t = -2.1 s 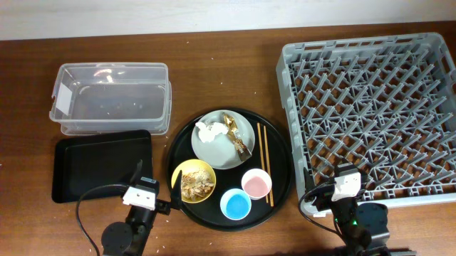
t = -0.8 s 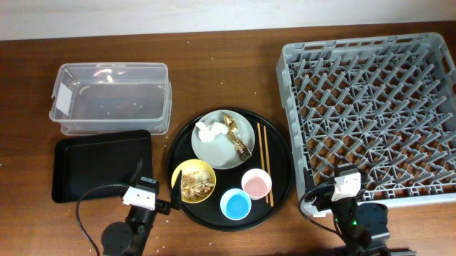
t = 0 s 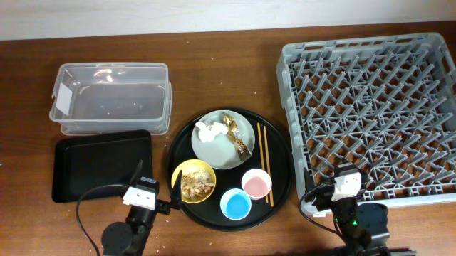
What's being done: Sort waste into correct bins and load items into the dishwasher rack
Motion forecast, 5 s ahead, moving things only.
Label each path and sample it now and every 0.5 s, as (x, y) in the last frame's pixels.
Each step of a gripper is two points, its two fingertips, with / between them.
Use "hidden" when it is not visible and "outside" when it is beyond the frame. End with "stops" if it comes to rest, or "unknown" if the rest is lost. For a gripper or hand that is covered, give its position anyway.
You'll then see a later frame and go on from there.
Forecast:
blue cup: (235, 204) (235, 204) (235, 204) (233, 206) (227, 205) (233, 176) (249, 176) hidden (343, 164) (341, 161) (341, 161)
robot's left gripper: (142, 161)/(180, 171) (147, 160)/(184, 172) (157, 151)/(193, 165) (215, 194)/(233, 204) (218, 186)/(218, 186) (220, 168)/(220, 168) (205, 156)/(222, 171) (185, 156)/(212, 168) (185, 159)/(212, 170) (235, 176)/(250, 184) (233, 145)/(233, 145)
robot's right gripper: (305, 169)/(341, 160) (303, 168)/(338, 158) (301, 166)/(334, 159) (296, 161)/(329, 158) (293, 165)/(323, 161) (238, 195)/(242, 162) (258, 190)/(268, 171) (331, 166)/(354, 172) (331, 151)/(365, 163) (331, 168)/(366, 176) (312, 179)/(341, 174)

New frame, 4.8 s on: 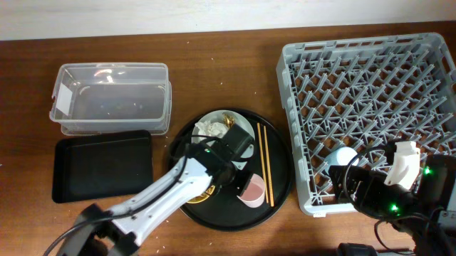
pink cup: (252, 191) (243, 166) (246, 162) (384, 158) (388, 155) (373, 156) stops
yellow bowl: (194, 181) (194, 181) (194, 181) (194, 181) (194, 181) (194, 181) (194, 181) (191, 177) (150, 156) (141, 147) (159, 158)
food scraps: (196, 184) (196, 184) (196, 184) (196, 184) (196, 184) (196, 184) (196, 184) (192, 181) (141, 166) (131, 166) (131, 165)
robot's left gripper: (241, 183)/(241, 183) (231, 153)/(231, 153) (231, 147)/(232, 154) (199, 145)/(225, 150) (198, 148)/(224, 153) (198, 151)/(224, 155) (196, 174)/(226, 181) (214, 177)/(214, 177) (153, 148)/(153, 148) (133, 136)/(133, 136) (143, 149)/(143, 149)
robot's right gripper: (330, 169)/(366, 178) (286, 187)/(295, 159) (252, 176)/(254, 160) (376, 155)/(393, 168) (388, 146)/(402, 160) (377, 140)/(402, 159) (350, 161)/(379, 170) stops

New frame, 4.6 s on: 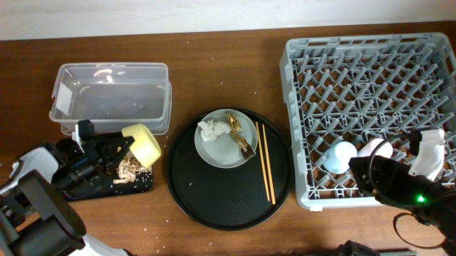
yellow bowl: (142, 146) (164, 161) (185, 177) (207, 192) stops
crumpled white napkin: (214, 130) hidden hidden hidden (164, 83) (133, 111) stops
gold wrapper: (240, 135) (240, 135) (240, 135) (240, 135) (240, 135) (240, 135) (228, 133) (184, 116) (140, 98) stops
robot's left gripper: (134, 139)/(134, 139) (158, 155)/(158, 155) (205, 195)/(227, 201) (207, 131)/(221, 136) (143, 86)/(144, 86) (213, 120)/(241, 127) (229, 129)/(229, 129) (117, 102)/(148, 94) (89, 149)/(137, 141) (89, 154)/(137, 150) (124, 165)/(161, 164)
robot's right gripper: (350, 162)/(377, 171) (350, 162)/(378, 171) (349, 162)/(378, 171) (349, 162)/(378, 171) (349, 162)/(377, 171) (349, 163)/(377, 173) (349, 163)/(377, 173) (346, 163)/(379, 174) (352, 165)/(389, 178) stops

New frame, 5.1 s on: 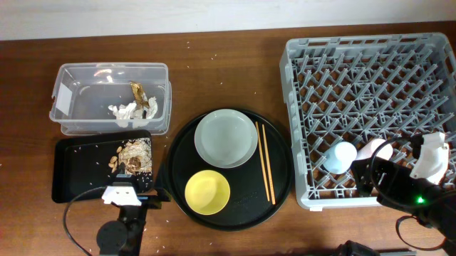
yellow bowl: (207, 192) (207, 192) (207, 192) (249, 157) (301, 113) (338, 92) (353, 106) (358, 112) stops
grey plate: (226, 139) (226, 139) (226, 139) (225, 139) (224, 139) (223, 139) (223, 139) (224, 144) (239, 128) hidden (390, 90)
robot's right gripper: (352, 165)/(389, 178) (352, 165)/(389, 178) (314, 167)/(346, 161) (220, 178)/(245, 174) (248, 187)/(249, 187) (397, 100)/(398, 100) (353, 115)/(380, 116) (233, 166)/(254, 168) (249, 175)/(249, 175) (415, 82)/(416, 82) (381, 86)/(411, 88)

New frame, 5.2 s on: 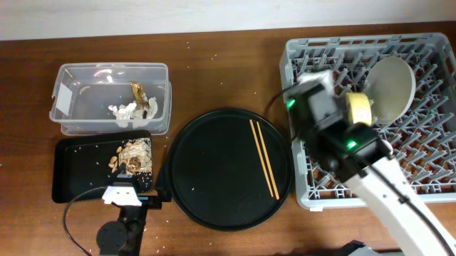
wooden chopstick: (261, 159) (263, 161) (264, 164) (259, 168) (259, 168) (259, 168) (281, 139) (307, 109) (306, 130) stops
wooden chopstick: (268, 161) (268, 164) (269, 167) (261, 163) hidden hidden (282, 141) (308, 112) (306, 132) stops
robot's right gripper: (304, 109)/(336, 103) (255, 164)/(258, 164) (253, 159)/(265, 157) (260, 161)/(261, 161) (310, 97)/(310, 97) (257, 142)/(272, 142) (264, 171)/(265, 171) (307, 113)/(323, 112) (303, 147)/(346, 131) (311, 167)/(349, 159) (298, 162)/(332, 152)

